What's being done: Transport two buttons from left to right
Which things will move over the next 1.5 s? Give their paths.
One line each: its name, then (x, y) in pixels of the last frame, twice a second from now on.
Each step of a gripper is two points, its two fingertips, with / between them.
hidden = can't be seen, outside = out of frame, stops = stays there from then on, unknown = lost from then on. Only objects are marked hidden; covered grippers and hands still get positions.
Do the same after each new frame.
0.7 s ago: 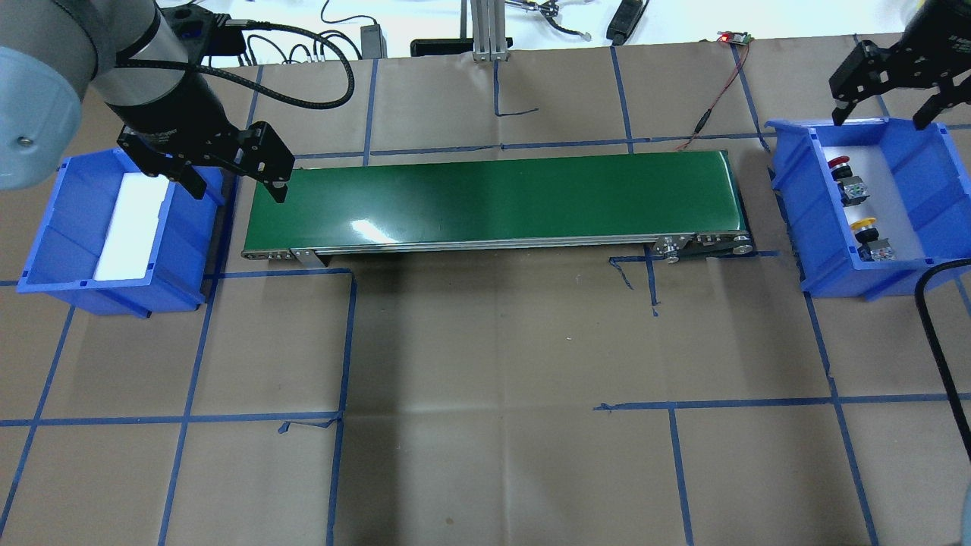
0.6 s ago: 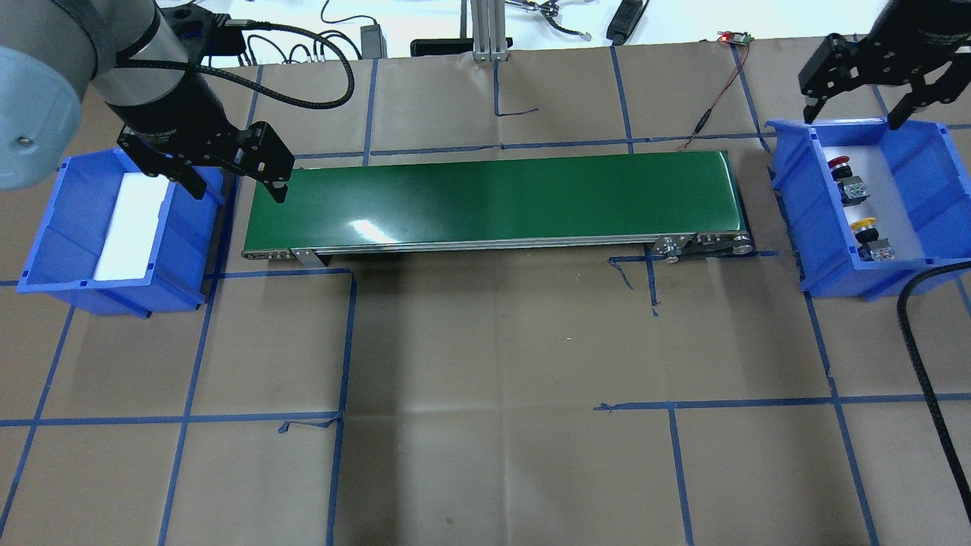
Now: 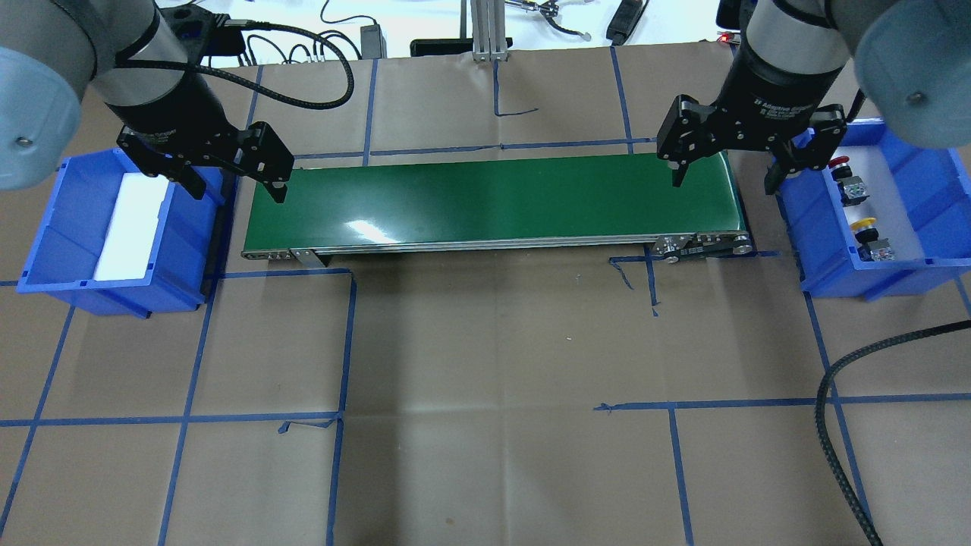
robot's right gripper: (680, 179)/(764, 187) (663, 198)/(747, 206) stops

